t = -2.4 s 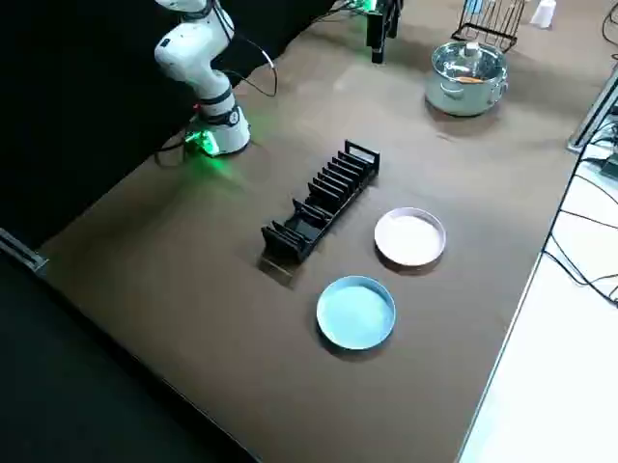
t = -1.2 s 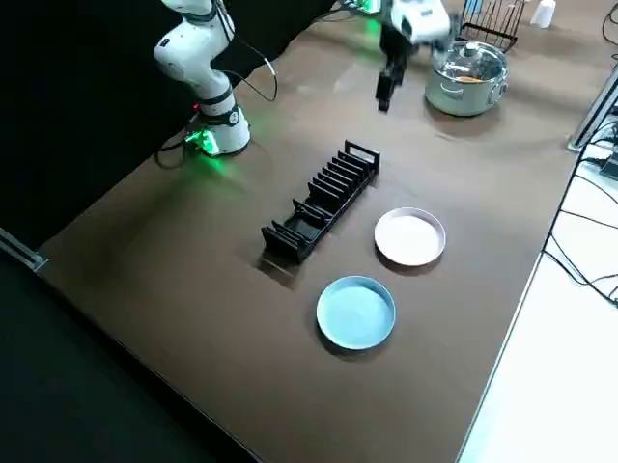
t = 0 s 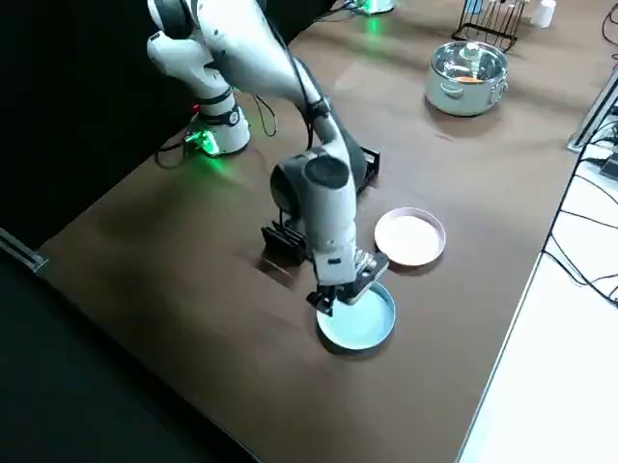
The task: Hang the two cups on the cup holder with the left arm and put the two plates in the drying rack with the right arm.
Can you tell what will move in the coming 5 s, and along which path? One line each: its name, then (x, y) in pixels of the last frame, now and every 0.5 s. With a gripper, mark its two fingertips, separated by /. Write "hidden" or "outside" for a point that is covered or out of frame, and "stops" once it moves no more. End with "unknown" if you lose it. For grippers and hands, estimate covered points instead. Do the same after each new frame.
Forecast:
light blue plate: (356, 313) (356, 313) (356, 313) (363, 299) (369, 267) (366, 231) (339, 226) (311, 221) (293, 216) (301, 213) (301, 215)
light blue cup: (473, 3) (473, 3) (473, 3) (473, 3) (473, 3) (473, 3) hidden hidden hidden hidden (501, 0)
robot's left gripper: (505, 10)/(513, 2) (484, 2)/outside (481, 5)/outside (476, 6)/outside (473, 8)/(480, 2) (477, 7)/(483, 0) outside outside outside outside (505, 3)/outside
robot's right gripper: (330, 315)/(342, 302) (318, 332)/(331, 321) (316, 338)/(327, 330) (329, 333)/(331, 331) (358, 284)/(359, 283) (346, 239)/(347, 238) (320, 227)/(321, 227) (298, 219)/(298, 218) (296, 226)/(296, 225) (308, 219)/(308, 219) (308, 223)/(308, 222)

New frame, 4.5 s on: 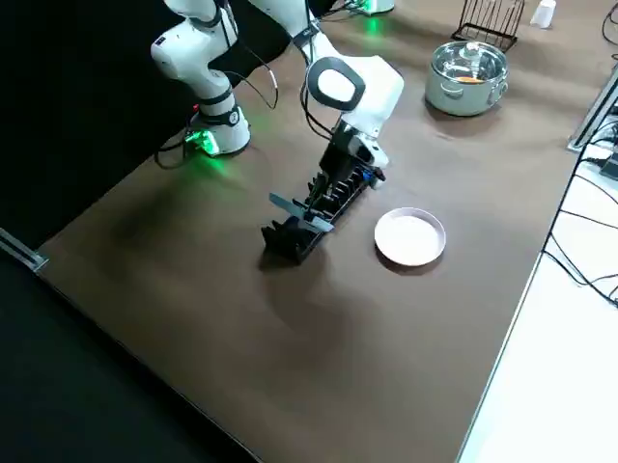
light blue plate: (301, 213) (301, 215) (299, 218) (295, 221) stops
pale pink plate: (410, 236) (410, 236) (410, 236) (410, 236) (410, 236) (410, 236) (410, 236) (411, 237) (404, 235) (374, 223) (345, 210)
robot's left gripper: outside (504, 3)/outside (501, 7)/outside (501, 9)/outside (504, 9)/outside outside (543, 4)/outside (540, 23)/(544, 12) (541, 23)/(544, 16) (552, 13)/(552, 5) outside
robot's right gripper: (308, 219)/(308, 218) (308, 223)/(308, 222) (309, 225)/(308, 221) (317, 227)/(316, 219) (363, 218)/(368, 206) (385, 257)/(397, 246) (384, 262)/(394, 254) (388, 261)/(393, 257) (391, 255)/(392, 254) (385, 219)/(386, 218) (343, 203)/(343, 203)

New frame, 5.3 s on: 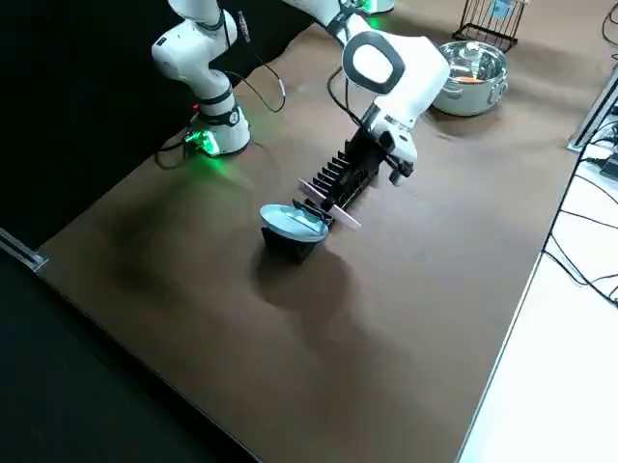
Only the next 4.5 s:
pale pink plate: (329, 204) (325, 199) (320, 195) (316, 192) (314, 196) stops
robot's left gripper: outside (526, 2)/outside (522, 6)/outside (527, 6)/outside outside outside outside outside stops
robot's right gripper: (327, 208)/(327, 207) (309, 193)/(309, 192) (317, 187)/(317, 187) (321, 194)/(321, 194) (321, 197)/(321, 196) (326, 198)/(328, 194) (366, 168)/(372, 161) (398, 111)/(407, 102) (402, 70)/(411, 58) (388, 53)/(403, 31)

